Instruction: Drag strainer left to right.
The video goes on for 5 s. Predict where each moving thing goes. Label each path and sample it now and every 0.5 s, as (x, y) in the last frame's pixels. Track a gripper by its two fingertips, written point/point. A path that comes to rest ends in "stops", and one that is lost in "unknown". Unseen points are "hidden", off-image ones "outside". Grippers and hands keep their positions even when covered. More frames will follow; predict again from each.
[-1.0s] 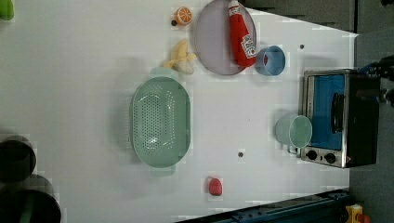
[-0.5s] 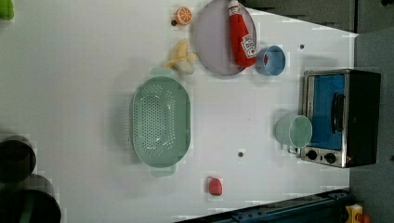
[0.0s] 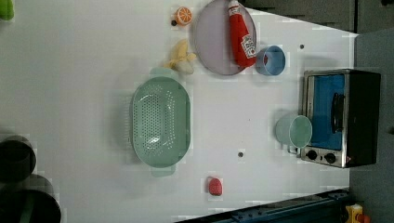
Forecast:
green oval strainer: (160, 122) (160, 122) (160, 122) (160, 122) (162, 121) (166, 119) (178, 119) (193, 119) (213, 119) (238, 117) (262, 119)
black robot gripper: outside (238, 127)/(260, 155) (183, 121)/(196, 153) (160, 118)/(169, 148) (158, 112)/(164, 141) (167, 104)/(171, 132) (182, 103)/(184, 131) (198, 105)/(199, 132) (217, 105)/(217, 132) (240, 104)/(240, 129) (262, 107)/(262, 130)

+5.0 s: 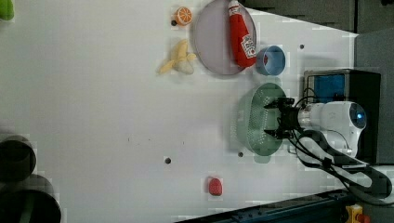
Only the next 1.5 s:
black robot gripper: (263, 107)/(264, 131) (272, 106)/(271, 130) (291, 105)/(297, 131) (311, 103)/(322, 132)

